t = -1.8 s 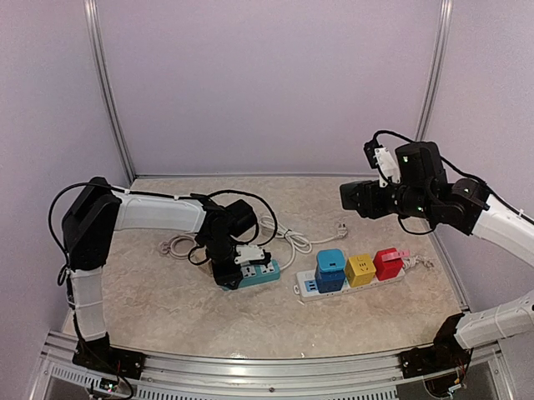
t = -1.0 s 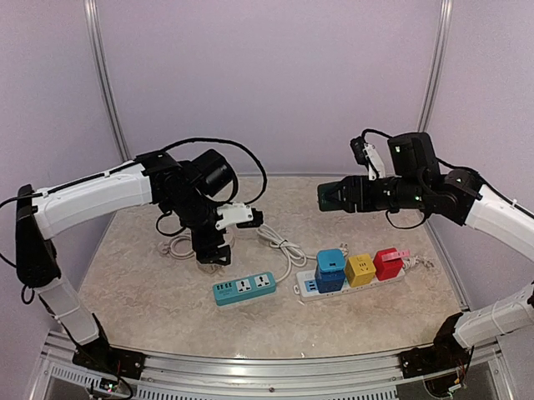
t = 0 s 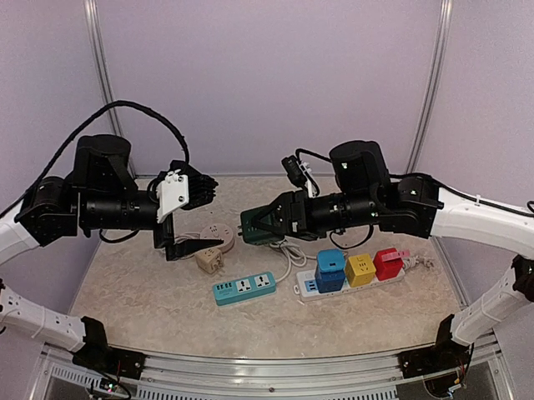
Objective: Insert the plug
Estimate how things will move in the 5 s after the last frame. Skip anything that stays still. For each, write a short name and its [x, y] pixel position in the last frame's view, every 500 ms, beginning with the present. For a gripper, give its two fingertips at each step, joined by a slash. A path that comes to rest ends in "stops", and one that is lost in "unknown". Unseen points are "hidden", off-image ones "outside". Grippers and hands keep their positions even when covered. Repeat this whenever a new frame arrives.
dark green cube adapter: [261, 226] [251, 227] [240, 227] [231, 229] [232, 234] [233, 232] [233, 233] [249, 250] [256, 260] [260, 269] [261, 271]
robot's left gripper: [216, 186]/[222, 242] [242, 209]/[245, 244] [241, 214]/[244, 244] [223, 219]/[220, 248] [229, 224]/[224, 251] [228, 220]/[224, 246] [223, 205]/[220, 243] [146, 165]/[164, 190] [159, 177]/[177, 199] [163, 179]/[180, 200] [165, 179]/[182, 201]
robot's right gripper: [255, 221]/[270, 226] [241, 223]/[257, 227] [235, 220]/[263, 221] [257, 232]/[268, 188] [238, 245]/[241, 200] [235, 247]/[238, 210] [235, 241]/[237, 217] [245, 249]/[246, 228] [267, 277]/[261, 259] [263, 279]/[256, 262] [264, 279]/[258, 262]

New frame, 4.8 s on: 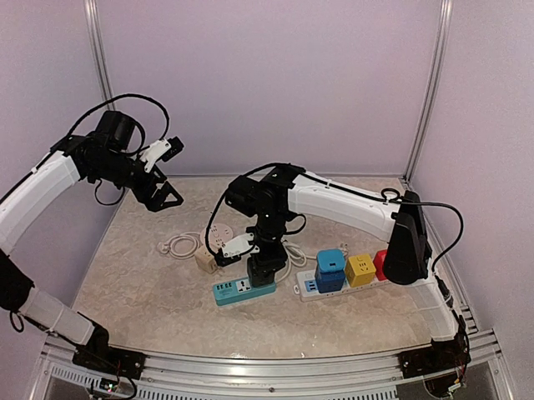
robot's left gripper: [165, 181]/[182, 202] [166, 180]/[182, 201] [165, 180]/[182, 202] [165, 180]/[182, 202] [166, 180]/[182, 203] [166, 181]/[182, 203] [166, 181]/[182, 203] [166, 181]/[182, 203] [165, 182]/[181, 205] [166, 182]/[181, 205] [165, 192]/[181, 216]
robot's right gripper: [264, 279]/[257, 261] [265, 279]/[258, 262] [266, 278]/[260, 261] [267, 273]/[261, 255] [268, 276]/[262, 258] [267, 279]/[261, 262] [267, 284]/[261, 267] [268, 288]/[264, 272] [267, 289]/[263, 271] [265, 299]/[259, 266] [254, 246]/[263, 207]

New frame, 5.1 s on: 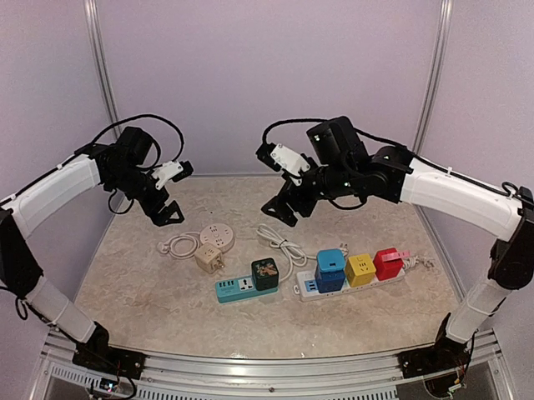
beige cube adapter: [209, 258] [209, 258] [208, 260] [203, 270] [203, 272] [203, 274] [202, 234] [201, 186] [203, 160] [206, 163] [206, 166]
round pink power socket: [217, 238] [217, 238] [217, 240] [216, 252] stops
robot's left gripper: [167, 197]/[182, 220] [195, 195]/[212, 214] [210, 216]/[227, 232] [205, 241]/[219, 258] [201, 242]/[196, 272] [206, 260]/[198, 285] [205, 267]/[200, 284] [204, 191]/[210, 206] [196, 141]/[202, 147] [203, 155]/[208, 161] [203, 159]/[208, 165]
robot's right gripper: [263, 212]/[283, 179] [271, 219]/[300, 203] [268, 240]/[293, 226] [270, 242]/[295, 228] [270, 244]/[295, 229] [269, 246]/[295, 229] [269, 246]/[294, 229] [273, 219]/[300, 199] [213, 220]/[240, 173] [202, 192]/[230, 151] [206, 187]/[228, 154]

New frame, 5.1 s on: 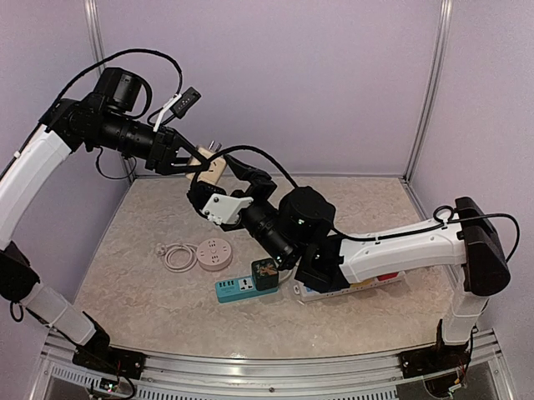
beige cube adapter: [206, 167] [209, 172] [212, 177] [231, 176] [218, 185] [205, 198] [200, 206] [192, 203] [157, 168] [153, 187] [174, 211]
robot's left gripper: [203, 159]/[208, 165] [205, 161]/[210, 168] [201, 157]/[207, 173] [185, 148]/[191, 178] [180, 145]/[175, 196] [182, 168]/[166, 222] [204, 187]/[191, 229] [200, 196]/[193, 227] [148, 162]/[154, 173] [144, 184]/[151, 190] [174, 205]/[174, 223]
robot's right gripper: [207, 185]/[225, 158] [209, 187]/[226, 161] [215, 199]/[231, 172] [238, 193]/[251, 174] [228, 192]/[234, 183] [216, 203]/[220, 197] [211, 214]/[213, 207] [210, 216]/[213, 210] [224, 191]/[238, 171] [218, 206]/[236, 185] [208, 214]/[217, 183]

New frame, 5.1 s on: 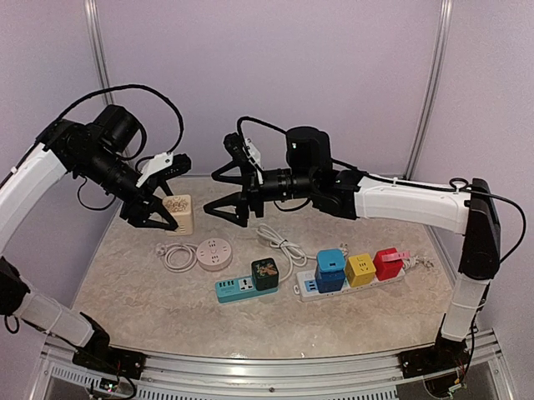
beige cube adapter: [178, 215] [185, 208] [190, 205] [195, 192] [193, 173] [192, 175] [195, 184] [198, 190] [218, 199] [256, 201] [276, 202]
robot's left gripper: [177, 207]/[176, 226] [186, 201]/[183, 222] [186, 201]/[185, 221] [168, 169]/[165, 200] [188, 171]/[178, 204] [188, 174]/[183, 190] [190, 181]/[185, 202] [194, 185]/[189, 206] [192, 186]/[193, 216] [198, 222]/[214, 239] [218, 237]/[233, 258]
robot's right gripper: [206, 210]/[213, 178] [195, 223]/[197, 193] [194, 214]/[194, 198] [199, 191]/[203, 173] [195, 183]/[200, 164] [196, 185]/[201, 166] [194, 190]/[207, 153] [193, 202]/[199, 173] [207, 206]/[215, 188] [255, 205]/[268, 191] [269, 210]/[283, 194]

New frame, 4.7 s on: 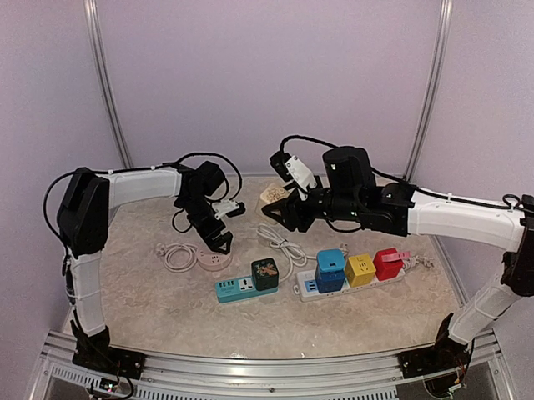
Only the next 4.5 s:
beige cube adapter: [275, 202] [277, 202] [276, 202] [271, 208] [263, 212] [255, 216] [250, 220] [246, 224] stops
round pink power socket: [214, 254] [214, 255] [210, 254] [184, 276] [176, 283] [175, 283] [176, 284] [176, 284] [179, 283] [200, 282]
robot's left gripper: [211, 234]/[227, 253] [217, 238]/[231, 260] [213, 238]/[227, 259] [199, 265]/[209, 284] [196, 259]/[205, 281] [151, 215]/[156, 232] [142, 256]/[146, 272] [138, 278]/[141, 294] [153, 275]/[155, 289] [181, 290]/[180, 304]
robot's right gripper: [265, 209]/[278, 194] [269, 211]/[282, 194] [267, 211]/[280, 195] [264, 215]/[276, 198] [252, 221]/[263, 203] [247, 225]/[258, 206] [244, 229]/[254, 210] [238, 233]/[248, 214] stops

